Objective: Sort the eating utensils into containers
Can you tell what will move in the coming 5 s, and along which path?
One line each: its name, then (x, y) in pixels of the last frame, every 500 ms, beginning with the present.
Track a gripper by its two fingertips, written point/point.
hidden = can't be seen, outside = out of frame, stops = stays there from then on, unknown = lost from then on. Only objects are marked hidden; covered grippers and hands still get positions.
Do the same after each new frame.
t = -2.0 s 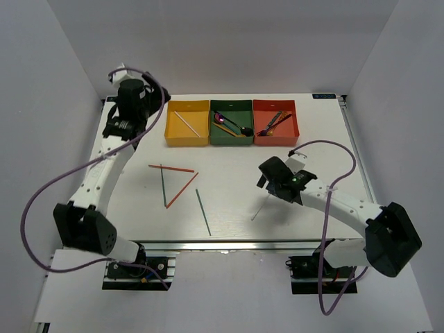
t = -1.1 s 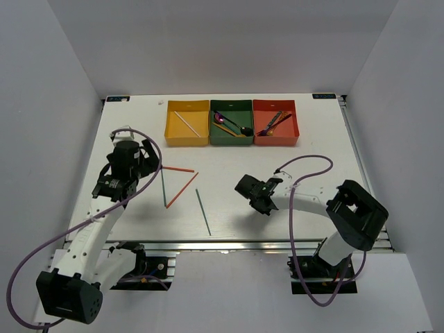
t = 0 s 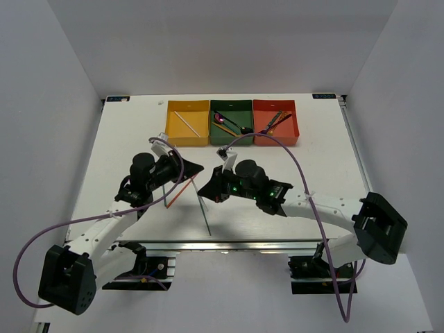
white chopstick: (195, 182) (191, 159) (189, 142) (188, 124) stops
green chopstick: (203, 212) (203, 212) (203, 212) (203, 212) (203, 212) (203, 212) (203, 212) (209, 196) (201, 196) (199, 179) (189, 124)
robot's left gripper: (201, 167)/(202, 167) (192, 144)/(193, 143) (168, 95)/(169, 94) (176, 108)/(184, 101) (173, 90)/(188, 77) (126, 137)/(147, 122) (128, 170)/(151, 160) (180, 180)/(190, 174) (196, 176)/(201, 175) (195, 161)/(196, 161) (177, 103)/(178, 103)
robot's right gripper: (199, 192)/(199, 192) (225, 176)/(244, 175) (256, 179)/(276, 181) (252, 183)/(273, 183) (227, 194)/(248, 190) (195, 208)/(209, 201) (199, 205)/(200, 205) (208, 189)/(208, 189) (197, 187)/(197, 187) (203, 184)/(218, 180) (246, 179)/(267, 178)

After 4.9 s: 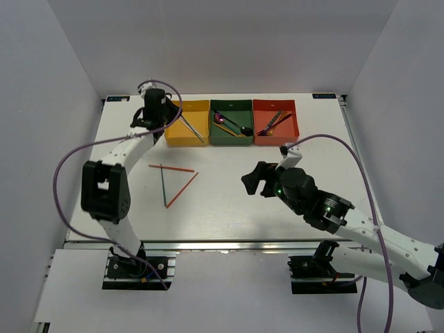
green chopstick: (163, 185) (163, 185) (163, 185) (163, 185) (163, 185) (163, 185) (161, 184) (156, 186) (150, 176) (162, 141) (186, 107)
robot's left gripper: (179, 110)/(179, 109) (181, 108)/(193, 100) (149, 105)/(167, 90) (148, 174)/(164, 166) (160, 192)/(170, 188) (160, 189)/(165, 187) (159, 188)/(163, 186) (159, 187)/(159, 187) (146, 193)/(146, 193) (164, 150)/(164, 150) (187, 102)/(187, 102)
robot's right gripper: (242, 178)/(263, 177) (249, 183)/(270, 181) (247, 184)/(269, 181) (243, 188)/(264, 185) (237, 193)/(257, 189) (236, 194)/(256, 190) (236, 194)/(256, 189) (236, 192)/(255, 187) (236, 190)/(255, 186) (241, 186)/(259, 183) (253, 186)/(273, 183)

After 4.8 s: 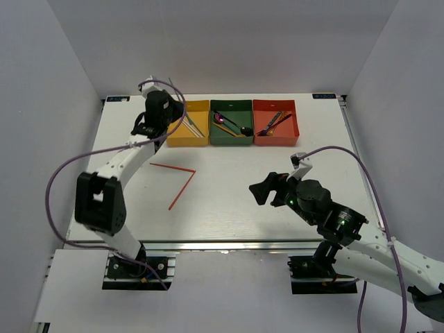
green chopstick: (183, 105) (190, 113) (192, 124) stops
orange chopstick: (173, 167) (173, 167) (173, 167) (173, 167) (173, 167) (173, 167) (173, 167) (168, 167) (159, 166) hidden (190, 121)
robot's left gripper: (180, 104)/(180, 104) (192, 114)/(192, 113) (181, 114)/(196, 100) (140, 147)/(153, 127) (169, 171)/(180, 153) (176, 178)/(185, 162) (179, 172)/(182, 166) (179, 167)/(179, 167) (166, 166)/(166, 166) (184, 119)/(184, 119) (193, 119)/(194, 118)
robot's right gripper: (250, 186)/(269, 184) (257, 184)/(277, 182) (256, 184)/(277, 182) (255, 185)/(276, 183) (254, 188)/(274, 186) (257, 188)/(277, 186) (260, 188)/(281, 186) (264, 188)/(285, 186) stops

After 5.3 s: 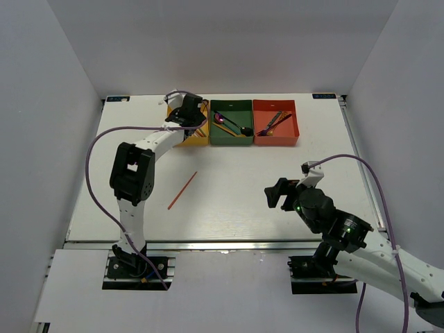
orange chopstick: (182, 190) (182, 190) (182, 190) (182, 190) (182, 176) (184, 132) (187, 107) (189, 108) (190, 120) stops
robot's left gripper: (189, 124)/(198, 116) (178, 129)/(198, 119) (169, 193)/(191, 193) (169, 200)/(183, 200) (179, 200)/(179, 200) (187, 151)/(187, 151) (194, 109)/(194, 109) (193, 113)/(194, 112) (184, 123)/(194, 111) (136, 141)/(160, 130) (109, 170)/(134, 158)
robot's right gripper: (265, 189)/(287, 188) (265, 189)/(287, 188) (264, 189)/(285, 187) (265, 189)/(285, 187) (265, 189)/(286, 187) (264, 185)/(285, 183) (261, 185)/(282, 183) (260, 184)/(282, 181) (260, 178)/(282, 176) (269, 165)/(295, 163) (286, 173)/(312, 173)

